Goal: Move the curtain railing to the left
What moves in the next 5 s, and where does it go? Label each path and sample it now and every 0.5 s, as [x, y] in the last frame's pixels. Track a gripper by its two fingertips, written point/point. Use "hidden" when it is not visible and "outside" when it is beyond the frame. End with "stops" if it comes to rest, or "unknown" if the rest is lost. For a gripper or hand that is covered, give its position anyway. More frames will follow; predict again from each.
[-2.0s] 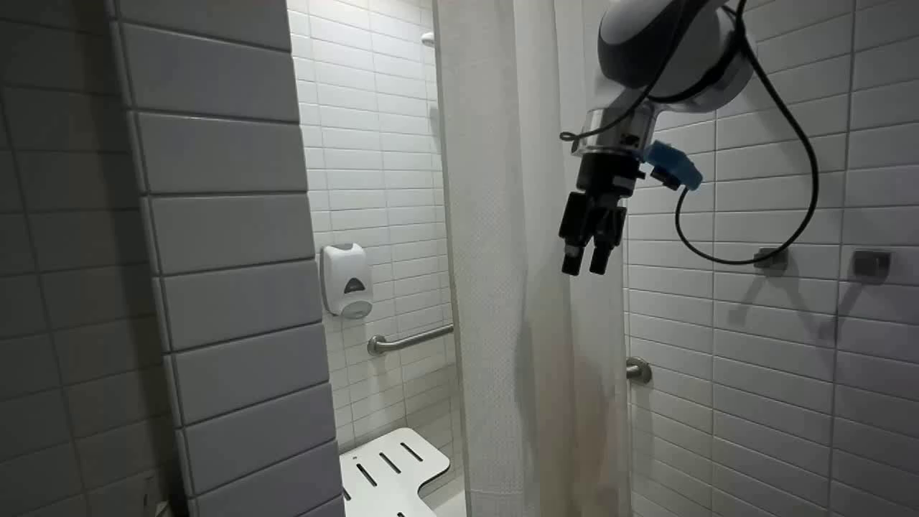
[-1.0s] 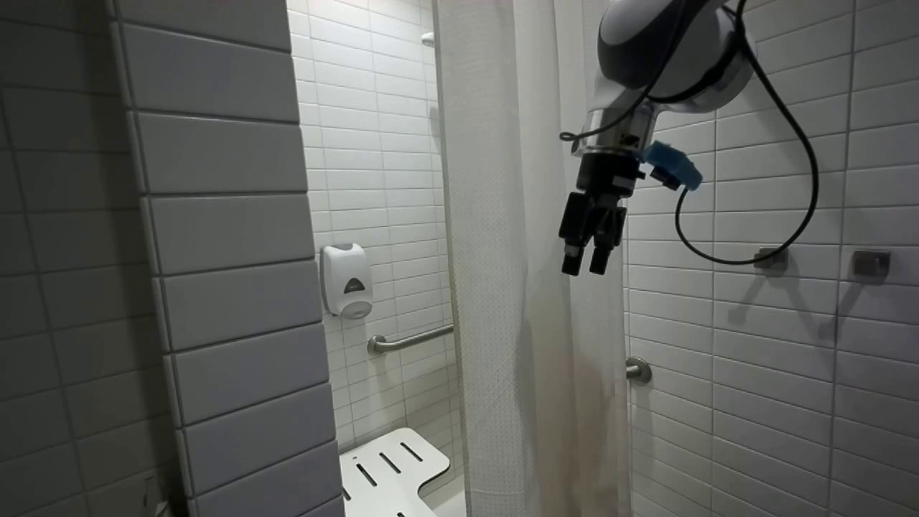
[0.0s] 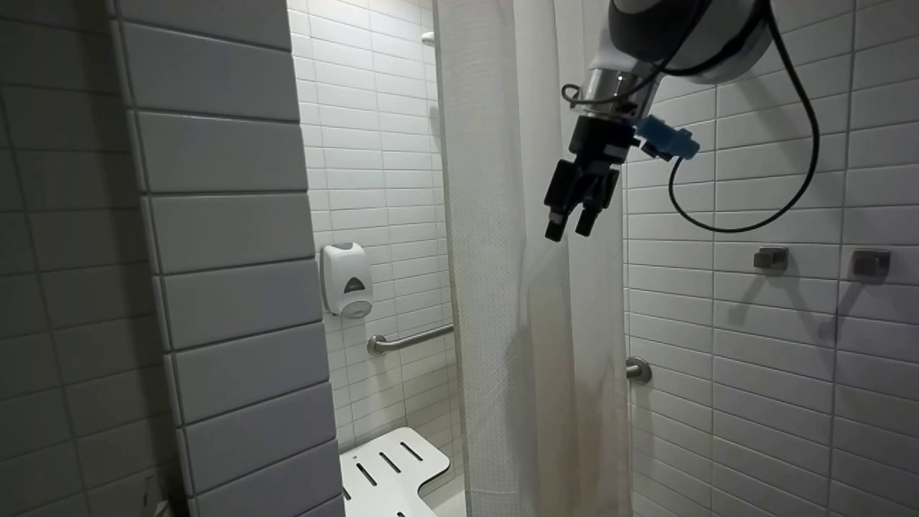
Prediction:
black two-finger gripper: [553, 238]/[583, 234] [539, 196]/[574, 192] [521, 134]/[561, 136] [498, 83]/[542, 90] [492, 22]/[539, 36] [493, 10]/[540, 23] [495, 5]/[541, 17] [497, 0]/[543, 11] outside outside outside

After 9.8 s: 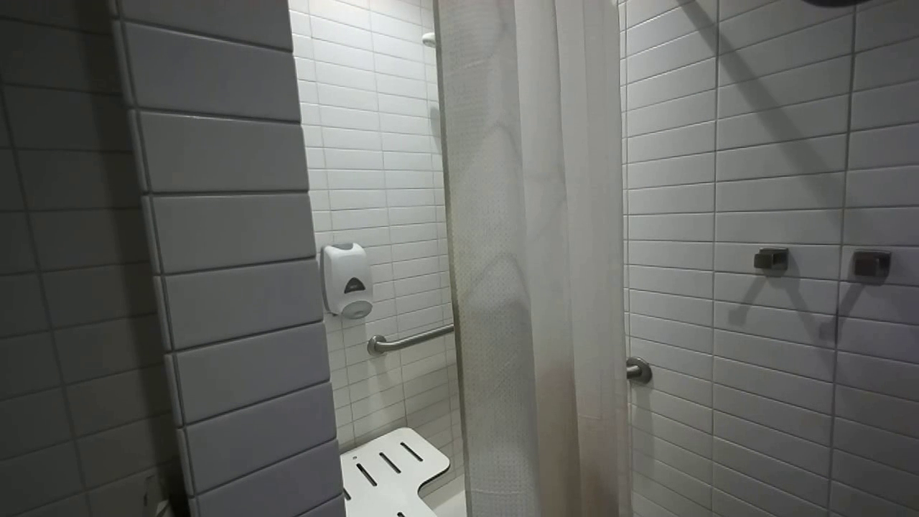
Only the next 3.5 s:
white shower curtain: [537, 247] [537, 247] [538, 248] [545, 251] [552, 254] [562, 254] [574, 252] [586, 249]

